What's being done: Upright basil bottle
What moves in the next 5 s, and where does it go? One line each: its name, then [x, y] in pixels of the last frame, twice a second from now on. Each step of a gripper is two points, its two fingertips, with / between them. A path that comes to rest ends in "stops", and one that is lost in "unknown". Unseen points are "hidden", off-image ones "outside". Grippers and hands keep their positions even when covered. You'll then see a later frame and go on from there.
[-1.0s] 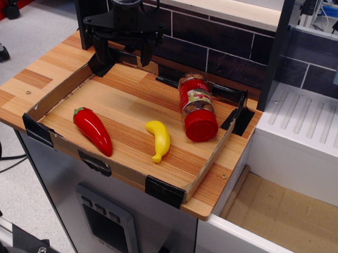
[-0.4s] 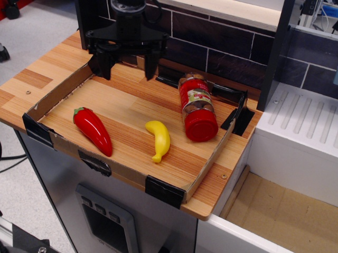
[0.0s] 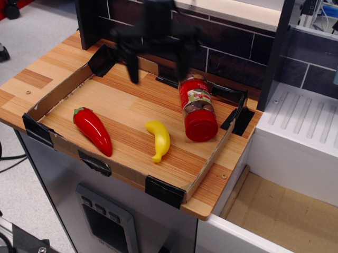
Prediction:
red-capped basil bottle: [198, 108] [198, 108] [198, 108] [197, 108] [196, 108] [198, 106] [208, 94] [205, 92] [205, 91] stops
black robot gripper: [135, 83]/[181, 81] [181, 113]/[227, 111] [184, 130]/[227, 129] [181, 134]/[223, 132] [182, 139]/[221, 136] [185, 133]/[225, 130] [195, 103]/[236, 101] [193, 90]/[233, 84] [193, 80]/[231, 73] [188, 71]/[229, 65] [191, 30]/[237, 26]

